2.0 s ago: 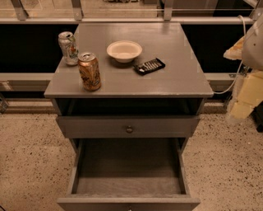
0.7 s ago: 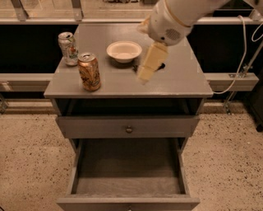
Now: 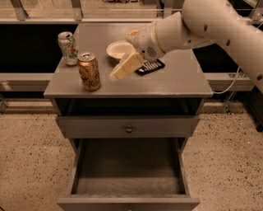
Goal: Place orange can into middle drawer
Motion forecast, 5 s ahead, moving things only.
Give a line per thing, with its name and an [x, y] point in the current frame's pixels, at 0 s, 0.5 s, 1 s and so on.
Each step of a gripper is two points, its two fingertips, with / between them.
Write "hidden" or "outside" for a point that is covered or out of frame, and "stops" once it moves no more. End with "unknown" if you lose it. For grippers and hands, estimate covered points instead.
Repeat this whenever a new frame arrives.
orange can: [90, 72] [90, 72] [90, 72] [90, 72] [90, 72] [91, 72] [92, 72] [100, 80] [99, 91] [106, 109] [113, 128]
robot gripper: [112, 78]/[125, 36] [101, 74]/[116, 38] [90, 74]/[106, 40] [79, 78]/[96, 42] [77, 75]/[90, 45] [79, 70]/[87, 48] [81, 66]/[85, 52] [89, 77]/[90, 58] [87, 91]/[87, 69] [95, 111]/[95, 90] [102, 131]/[102, 110]

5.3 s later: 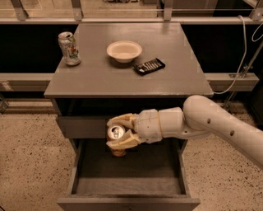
orange can: [117, 140] [122, 147] [127, 153] [129, 160] [130, 164] [140, 171] [146, 173] [145, 171] [143, 170] stops
robot gripper: [107, 144]/[108, 124] [113, 151]/[113, 131] [118, 157]/[119, 138] [122, 165]/[121, 146] [123, 171]/[122, 152] [134, 177]/[133, 158] [141, 178]/[140, 160] [140, 176]/[138, 158] [138, 175]/[137, 158] stops

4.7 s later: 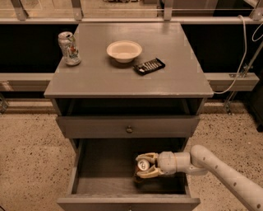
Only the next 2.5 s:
robot gripper: [137, 174]/[136, 159] [137, 175]/[137, 160] [137, 175]/[137, 160] [137, 176]/[137, 160] [137, 181]/[137, 157] [142, 189]/[139, 152]

